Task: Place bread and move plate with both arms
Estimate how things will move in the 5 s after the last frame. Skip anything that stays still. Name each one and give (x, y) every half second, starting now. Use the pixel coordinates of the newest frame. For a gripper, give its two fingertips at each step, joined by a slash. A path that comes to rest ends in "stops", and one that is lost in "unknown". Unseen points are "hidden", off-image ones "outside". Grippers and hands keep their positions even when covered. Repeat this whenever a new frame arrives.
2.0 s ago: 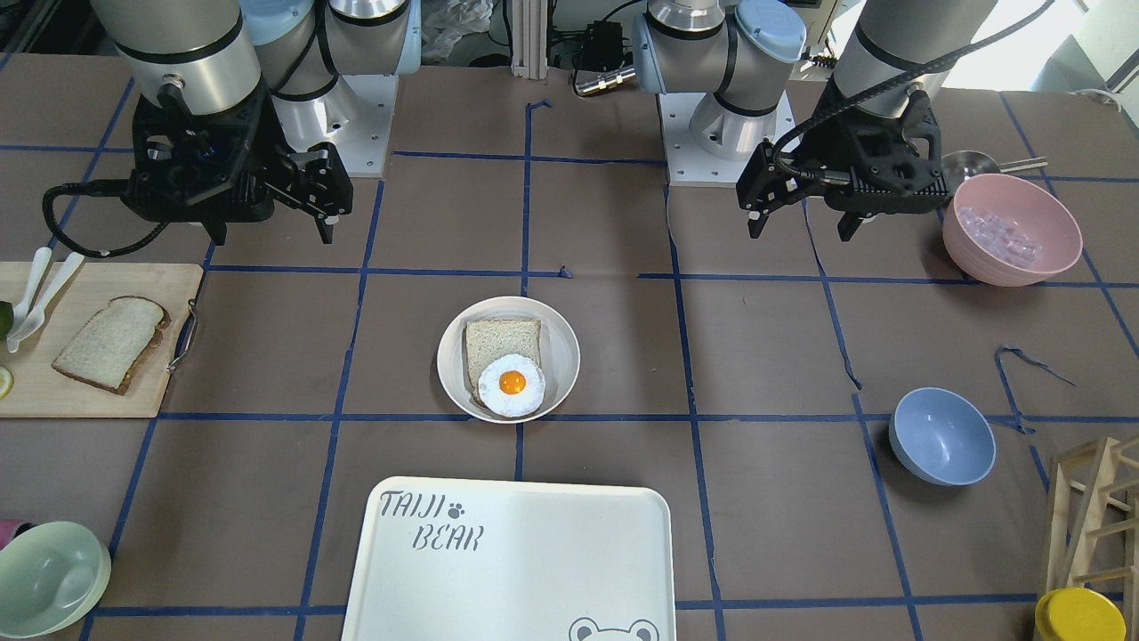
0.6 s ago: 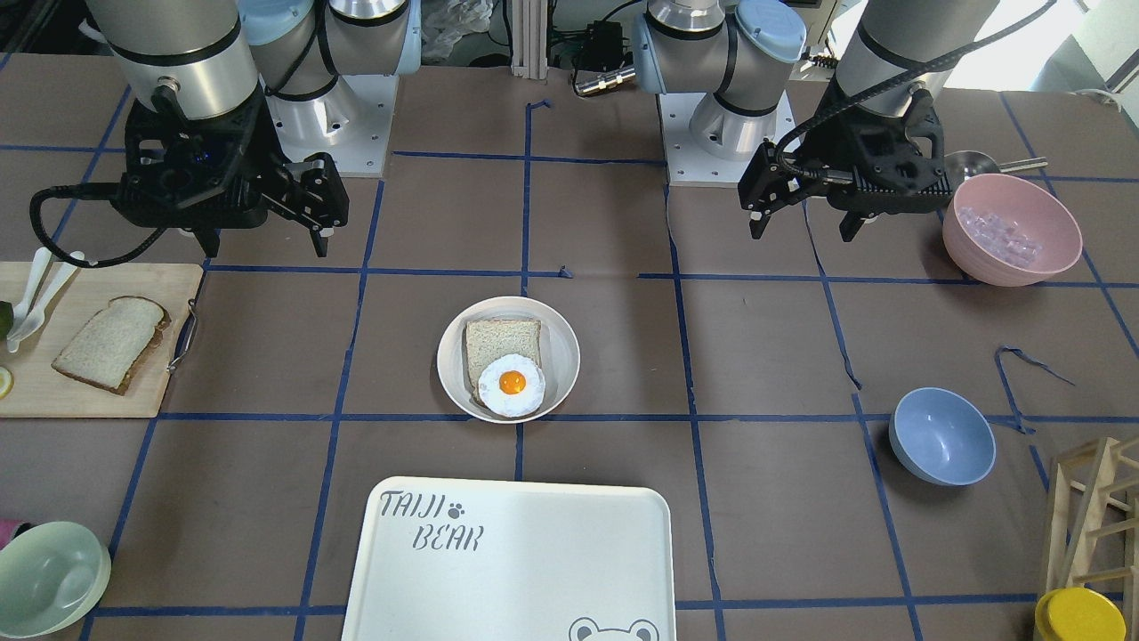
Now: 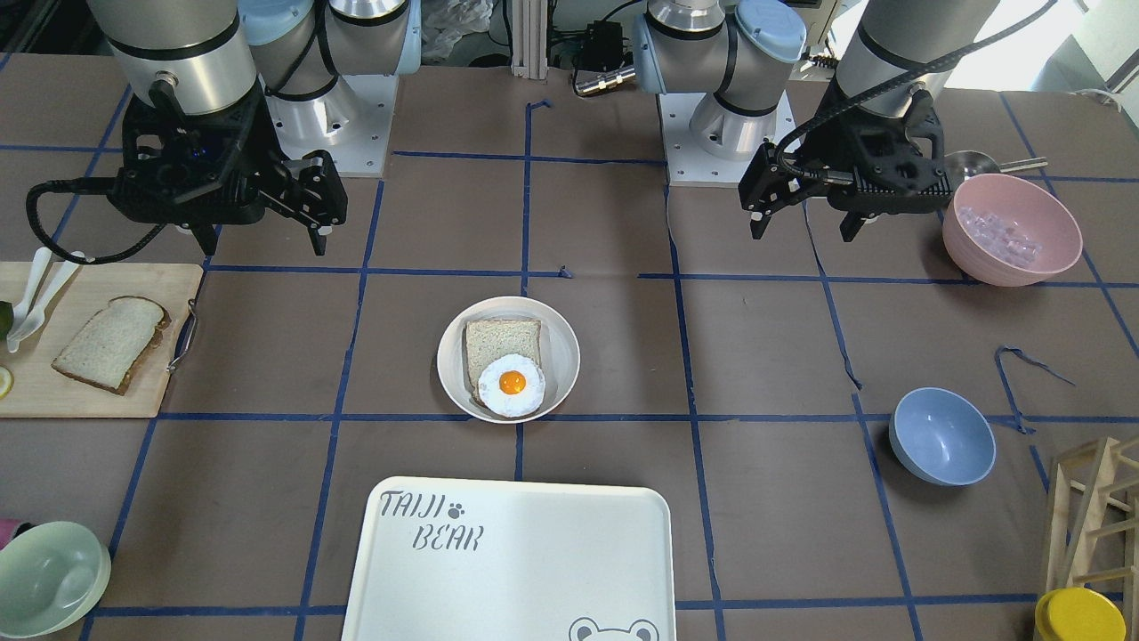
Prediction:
robot's right gripper: (318, 248)/(218, 247) (316, 236)/(215, 237) (312, 243)/(215, 241) (290, 248)/(193, 244) (191, 281)/(109, 263) (142, 325)/(73, 298) (146, 351)/(80, 327) (153, 355)/(87, 332) (153, 357)/(91, 336) (149, 355)/(99, 338) (144, 356)/(107, 343)

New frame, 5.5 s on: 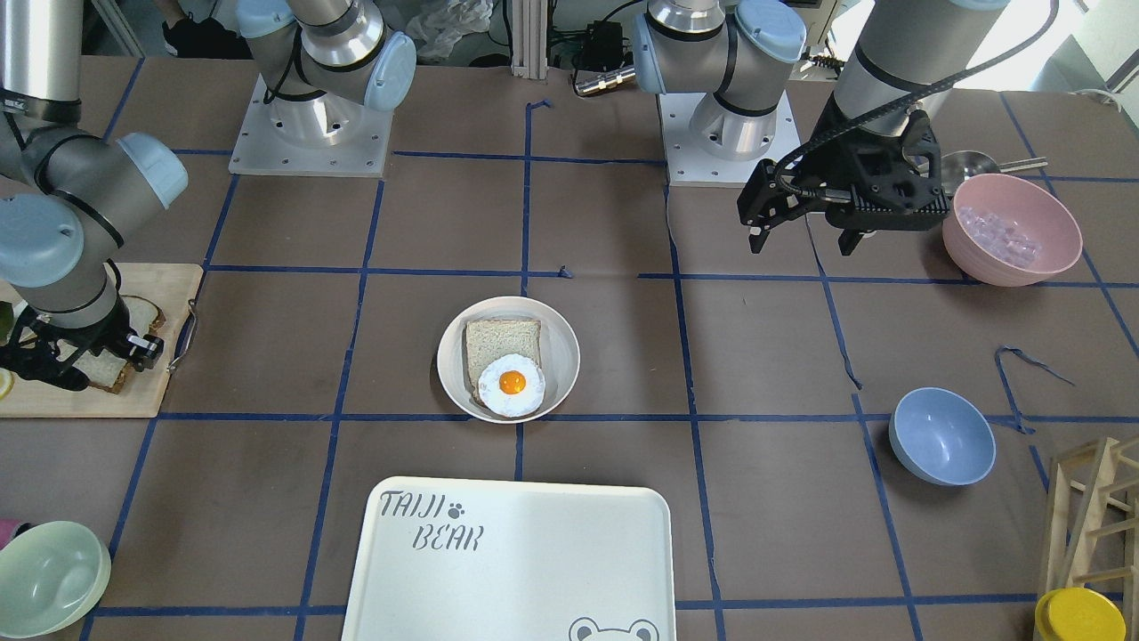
plain bread slice: (110, 344) (111, 342) (112, 341) (111, 338) (110, 334) (109, 331) (188, 330) (312, 334) (403, 351) (473, 366) (473, 367)
robot's right gripper: (143, 364)/(97, 348) (138, 363)/(111, 353) (129, 354)/(124, 352) (128, 347)/(123, 345) (109, 345)/(104, 343) (97, 339)/(92, 338) (147, 320)/(142, 318) (320, 320)/(315, 319) (452, 338)/(447, 337) (469, 348)/(465, 348) (466, 351)/(462, 350)

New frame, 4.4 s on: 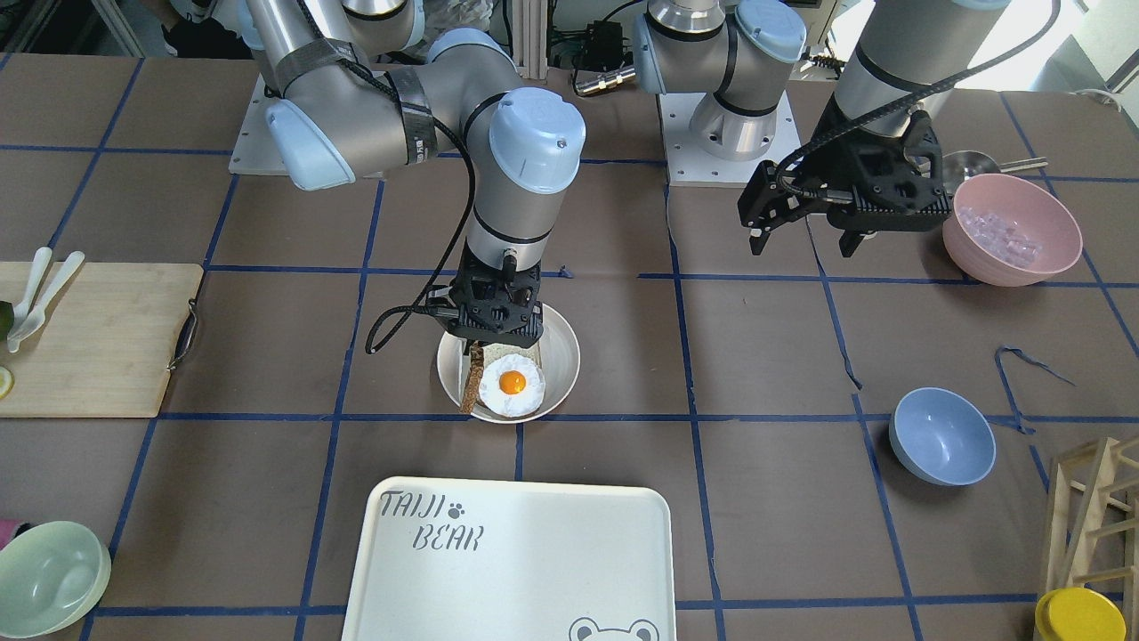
plain bread slice: (475, 365) (472, 367) (478, 368) (484, 368) (492, 367) (507, 362) stops
robot's left gripper: (839, 250)/(757, 249) (839, 251)/(757, 249) (840, 251)/(757, 249) (840, 251)/(757, 249) (840, 251)/(757, 249) (840, 251)/(758, 250) (841, 256)/(759, 255) (848, 285)/(765, 284) (789, 308)/(714, 303) (713, 325)/(645, 314) (662, 341)/(602, 335)
robot's right gripper: (472, 348)/(468, 348) (465, 350)/(460, 349) (473, 352)/(469, 351) (483, 348)/(479, 347) (506, 349)/(479, 345) (554, 344)/(486, 335) (486, 323)/(407, 318) (387, 257)/(298, 261) (364, 216)/(269, 220) (367, 233)/(269, 239) (368, 250)/(271, 255)

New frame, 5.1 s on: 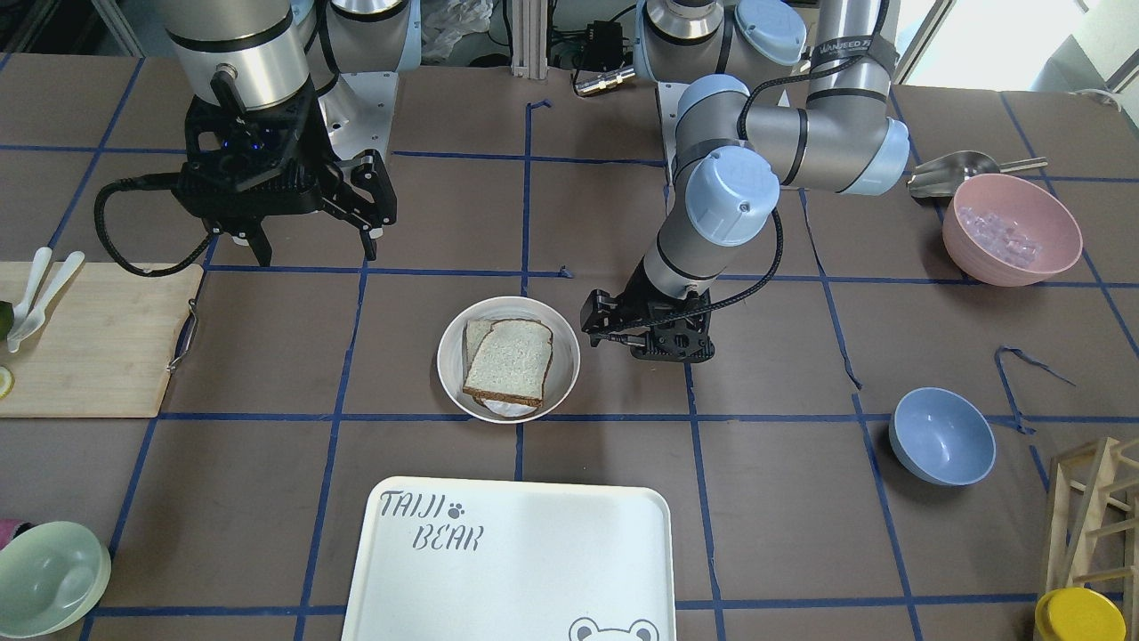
plain bread slice: (509, 361) (509, 361) (509, 361) (510, 364) (515, 379) (523, 398) (539, 436) (529, 486) (519, 535) (510, 576) (508, 580)
round white plate: (509, 358) (509, 358) (509, 358) (510, 360) (513, 377) (519, 396) (534, 433) (525, 481) (516, 529) (508, 568) (505, 571)
egg-topped bread slice: (502, 358) (502, 358) (502, 358) (502, 360) (505, 377) (510, 396) (525, 433) (517, 481) (508, 529) (501, 569) (498, 573)
fried egg: (513, 385) (513, 385) (513, 385) (514, 387) (520, 404) (528, 425) (543, 463) hidden hidden hidden hidden
robot's left gripper: (652, 344)/(594, 340) (621, 355)/(578, 354) (606, 359)/(564, 358) (593, 363)/(569, 362) (580, 367)/(577, 367) (588, 375)/(585, 375) (609, 414)/(606, 414) (610, 482)/(607, 482) (596, 548)/(593, 548) (592, 570)/(589, 570) (610, 577)/(572, 572)
robot's right gripper: (368, 254)/(272, 259) (360, 258)/(264, 262) (323, 263)/(225, 266) (321, 261)/(222, 263) (326, 261)/(228, 265) (332, 261)/(235, 266) stops

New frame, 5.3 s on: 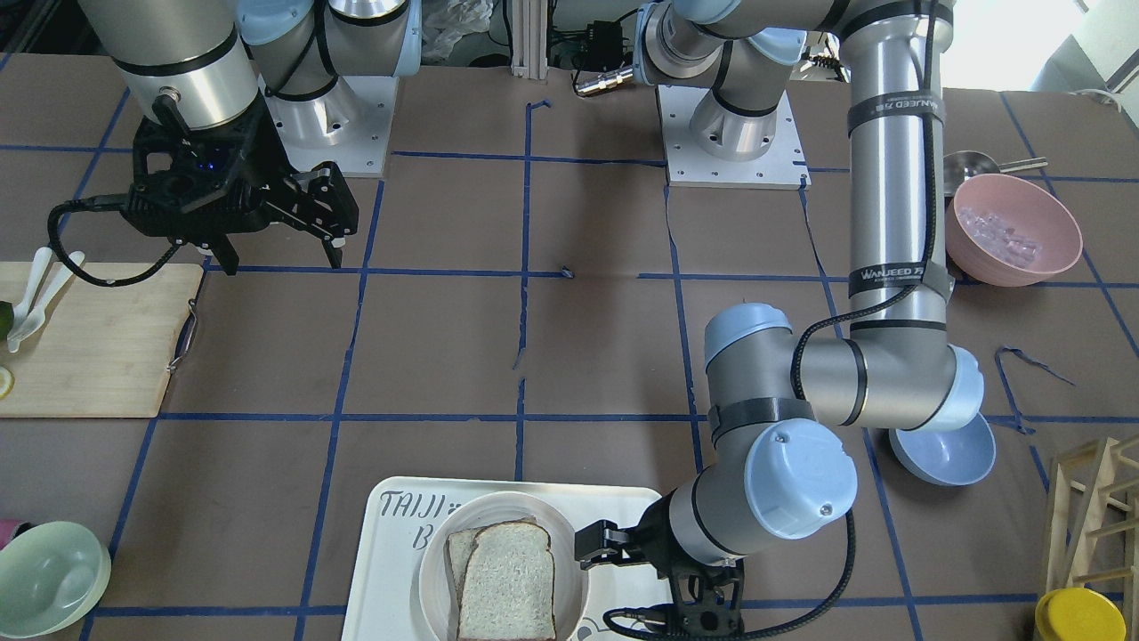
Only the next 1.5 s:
robot's left gripper: (648, 570)/(584, 563) (748, 488)/(670, 485) (812, 360)/(728, 361) (813, 281)/(730, 282)

